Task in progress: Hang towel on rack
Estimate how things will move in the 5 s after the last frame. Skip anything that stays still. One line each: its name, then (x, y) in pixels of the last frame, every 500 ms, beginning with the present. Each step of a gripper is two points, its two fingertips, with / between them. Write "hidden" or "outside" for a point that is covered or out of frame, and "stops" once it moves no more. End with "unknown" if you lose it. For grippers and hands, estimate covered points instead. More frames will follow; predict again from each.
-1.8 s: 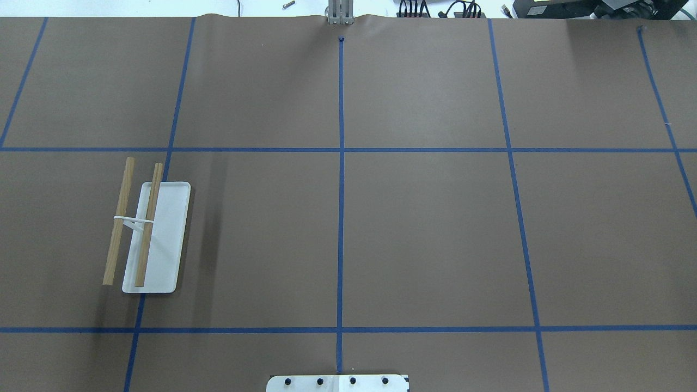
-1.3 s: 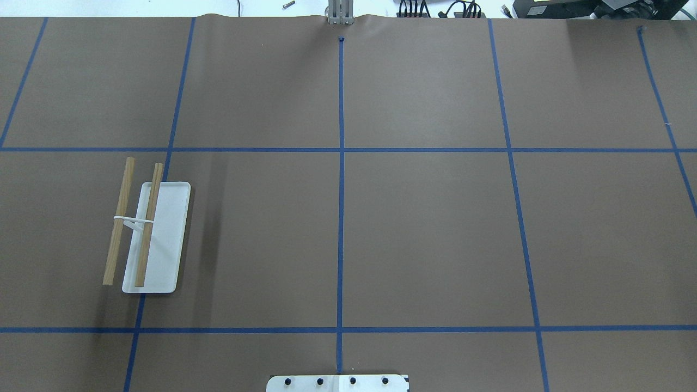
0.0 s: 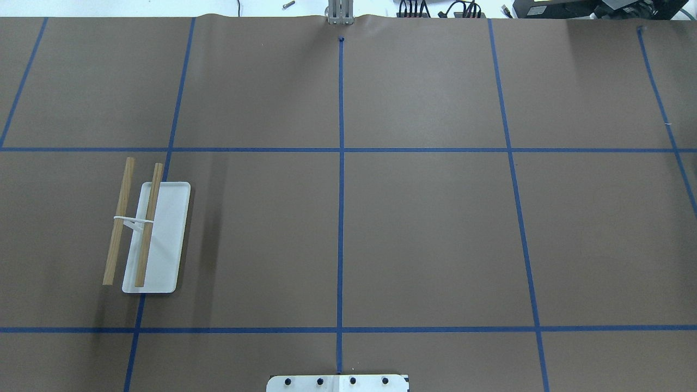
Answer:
grey towel: hidden hidden hidden (446, 107) (394, 119) (335, 133) (293, 144) (285, 148) (286, 149) (278, 159) (270, 169)
robot's left gripper: outside outside outside outside/(11, 89) (110, 96)/(139, 93) (197, 121)/(228, 115) (242, 134)/(275, 130) (255, 138)/(279, 135) (268, 138)/(272, 137) stops
robot's right gripper: outside (693, 75)/(695, 74) (570, 69)/(571, 68) (472, 88)/(473, 86) (391, 107)/(392, 106) (329, 120)/(331, 119) (307, 131)/(308, 130) (300, 136)/(302, 135) (301, 138)/(302, 136) (304, 139)/(306, 138) (303, 141)/(321, 133)

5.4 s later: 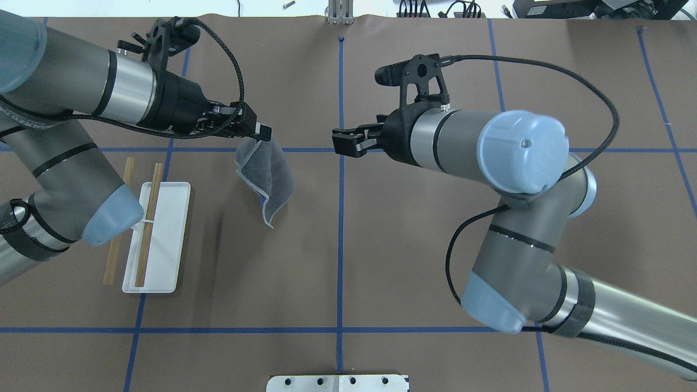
grey towel: (265, 176) (260, 179) (230, 183) (164, 180) (138, 188) (123, 190) (123, 191) (130, 192) (137, 193) stops
robot's left gripper: (268, 137)/(268, 137) (253, 143)/(253, 143) (200, 146)/(200, 146) (131, 153)/(131, 153) (71, 169)/(71, 170) (46, 179)/(46, 179) (37, 177)/(46, 182) outside/(16, 168) outside outside outside
robot's right gripper: (337, 133)/(376, 121) (440, 99)/(484, 93) (535, 81)/(576, 65) (601, 72)/(638, 50) (666, 69)/outside outside outside outside outside stops

